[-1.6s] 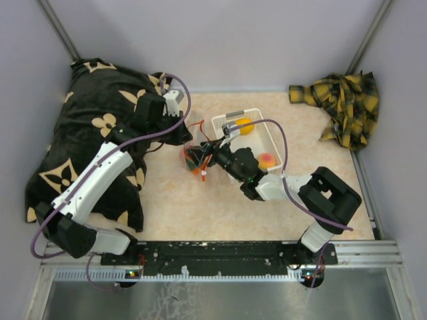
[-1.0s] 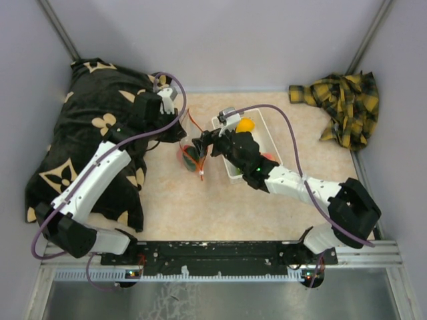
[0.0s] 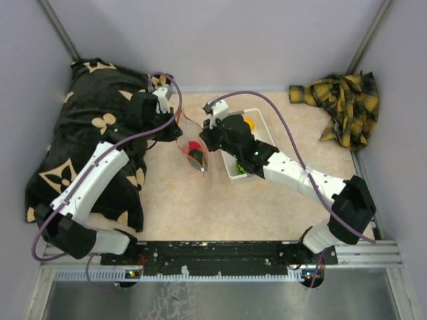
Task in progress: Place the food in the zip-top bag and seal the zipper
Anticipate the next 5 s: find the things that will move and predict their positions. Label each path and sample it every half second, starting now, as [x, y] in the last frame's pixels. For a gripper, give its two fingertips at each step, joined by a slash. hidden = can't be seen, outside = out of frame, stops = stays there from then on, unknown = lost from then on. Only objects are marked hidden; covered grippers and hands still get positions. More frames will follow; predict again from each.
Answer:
clear zip-top bag with orange zipper: [191, 142] [190, 142] [188, 142] [185, 146] [183, 149] stops
red apple: [192, 149] [188, 150] [184, 151] stops
dark green avocado: [196, 159] [192, 159] [187, 160] [183, 163] stops
robot's right gripper: [200, 134]/[200, 134] [203, 125]/[203, 125] [205, 135]/[210, 132] [207, 132]/[220, 122] [226, 133]/[241, 124] [233, 137]/[250, 126] [237, 137]/[252, 123] [233, 132]/[249, 119] [229, 135]/[245, 124] [230, 145]/[246, 136] [232, 132]/[248, 124]

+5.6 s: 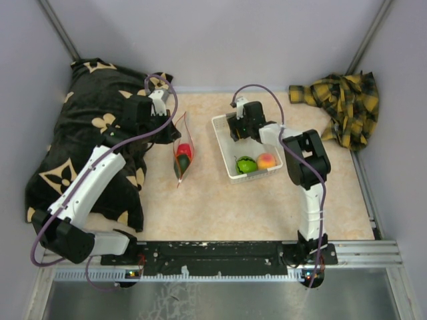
clear zip-top bag with orange zipper: [183, 150] [183, 150] [184, 150] [184, 151] [189, 151] [193, 151] [194, 151] [193, 153] stops
yellow lemon: [241, 131] [243, 128] [241, 119] [219, 135] [201, 149] [196, 150] [199, 147] stops
red apple: [184, 152] [184, 152] [184, 152] [184, 151] hidden [189, 157] [187, 157] [182, 157] [181, 159] stops
dark green avocado: [182, 165] [182, 165] [182, 165] [183, 166] [188, 168] [193, 169] [197, 170] [198, 170] stops
robot's left gripper: [180, 135]/[180, 135] [180, 135]/[180, 135] [181, 135]/[181, 135] [183, 137]/[183, 137] [186, 134]/[186, 134] [188, 135]/[188, 135] [192, 138]/[192, 138] [194, 141]/[194, 141] [195, 141]/[195, 141] stops
robot's right gripper: [233, 135]/[244, 130] [235, 135]/[248, 129] [233, 127]/[247, 122] [210, 145]/[222, 140] [185, 165]/[196, 159] [191, 158]/[204, 154] [193, 154]/[206, 151] [193, 155]/[206, 153] [194, 152]/[208, 150] [193, 152]/[207, 150] [190, 156]/[204, 149]

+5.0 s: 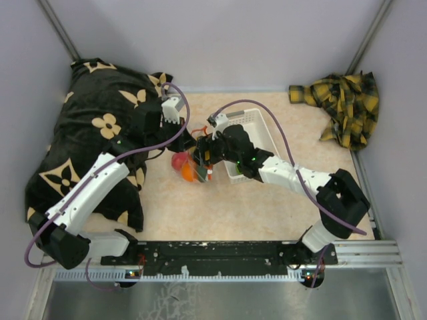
yellow lemon: [198, 146] [191, 148] [184, 145] [176, 141] [180, 141] [182, 141] [183, 141] stops
small green toy watermelon: [246, 165] [246, 165] [246, 165] [246, 165] [246, 165] [247, 165] [245, 164] [242, 160] [234, 149] [212, 145] [204, 146]
dark green avocado: [201, 171] [198, 172] [196, 170] [190, 168] [191, 169] [191, 170] stops
robot's left gripper: [197, 143]/[197, 143] [192, 139]/[192, 139] [187, 137]/[187, 137] [181, 134]/[181, 134] [183, 135]/[183, 135] [183, 136]/[183, 136] stops
robot's right gripper: [190, 156]/[204, 149] [191, 158]/[208, 148] [197, 160]/[215, 149] [217, 146]/[237, 137] [237, 154]/[257, 147] [235, 166]/[253, 158] [236, 170]/[254, 162] [234, 161]/[251, 154] [229, 147]/[248, 140] [206, 148]/[223, 138] [188, 151]/[203, 141]

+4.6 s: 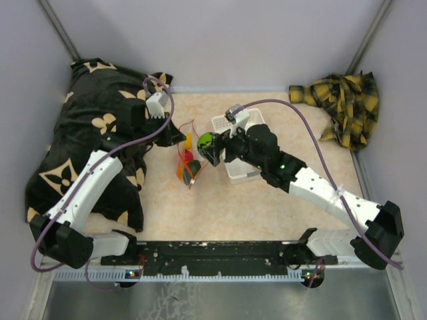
small green toy watermelon: [208, 144] [203, 146] [197, 148] [195, 149] [195, 149] [194, 149] [192, 149] [190, 148] [191, 147] [192, 148] [190, 151]
red apple: [185, 158] [184, 160] [183, 161] [179, 163] [179, 163] [178, 163] [178, 163] [183, 163] [190, 163] [192, 164] [187, 164]
dark green avocado: [191, 172] [194, 173] [196, 173] [196, 174] [197, 173] [197, 172] [196, 171] [200, 168] [202, 166] [199, 168] [191, 173]
orange fruit: [184, 171] [186, 172] [187, 172] [186, 173] [187, 174] [187, 174] [186, 173] [191, 171] [194, 170] [193, 171] [187, 172]
robot's left gripper: [185, 137]/[185, 137] [186, 138]/[186, 138] [187, 138]/[187, 138] [189, 140]/[189, 140] [189, 140]/[189, 140] [185, 138]/[185, 138] [184, 138]/[184, 138] [184, 137]/[184, 137] [176, 136]/[176, 136] stops
robot's right gripper: [202, 149]/[219, 139] [190, 155]/[205, 144] [192, 152]/[208, 145] [188, 153]/[205, 148] [186, 150]/[205, 143] [195, 150]/[215, 141] [206, 148]/[220, 143] [212, 149]/[212, 148] [212, 137]/[212, 137] [206, 140]/[215, 136] [236, 144]/[251, 140]

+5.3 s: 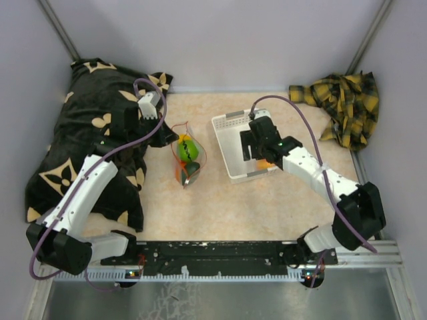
yellow lemon: [185, 142] [185, 142] [185, 142] [185, 142] [185, 142] [185, 142] [185, 142] [185, 142] [183, 143] [178, 146] [181, 146]
peach: [266, 161] [260, 160] [258, 161] [256, 160] [255, 158] [248, 149] [236, 148] [209, 150] [192, 148] [197, 148] [189, 155]
red apple: [185, 165] [185, 165] [185, 165] [185, 165] [185, 165] [185, 165] [185, 165] [184, 165] [181, 165] [176, 164] hidden
robot's right gripper: [247, 153]/[266, 150] [253, 163]/[274, 159] [250, 168]/[270, 163] [246, 162]/[266, 158] [247, 160]/[263, 157] [240, 150]/[257, 147] [226, 150]/[244, 144] [200, 159]/[215, 147] [183, 155]/[198, 144] [192, 149]/[209, 140] [181, 164]/[194, 150]

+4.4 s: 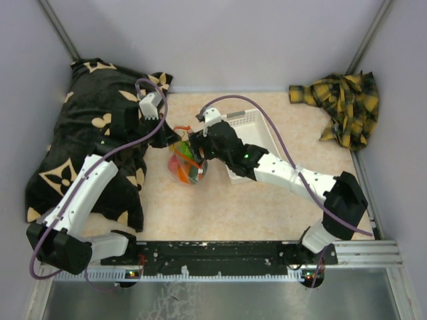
yellow lemon: [177, 146] [181, 146] [183, 146] [186, 144] [183, 145] [180, 146] [181, 146] [183, 145] [183, 145] [183, 150] [183, 156]
small green toy watermelon: [185, 151] [183, 153] [183, 154] [185, 154] [187, 154] [187, 155] [188, 156] [189, 156] [189, 157] [191, 157] [194, 157]
peach: [198, 147] [190, 154] [184, 159] [184, 157] [191, 152] [195, 151] [194, 154] [193, 154] [192, 153] [190, 149] [187, 144]
red apple: [176, 164] hidden hidden hidden [179, 167] [178, 166] [177, 165] [177, 164] [177, 164] [184, 168] [194, 172]
dark green avocado: [195, 173] [185, 174] [178, 175] [183, 176] [194, 174] [198, 173] [196, 174] [195, 175] [194, 176] hidden hidden
orange fruit: [185, 173] [179, 172] [175, 171] [178, 173] [185, 174] [188, 174] [186, 175] [186, 175] [185, 175] [194, 174] [205, 173]
robot's right gripper: [191, 149]/[209, 140] [182, 161]/[195, 148] [179, 173]/[187, 156] [180, 173]/[185, 155] [188, 157]/[197, 142] [185, 158]/[198, 142] [187, 151]/[203, 135] [190, 157]/[209, 145] [190, 178]/[202, 173] [195, 177]/[197, 176] [204, 155]/[204, 154]

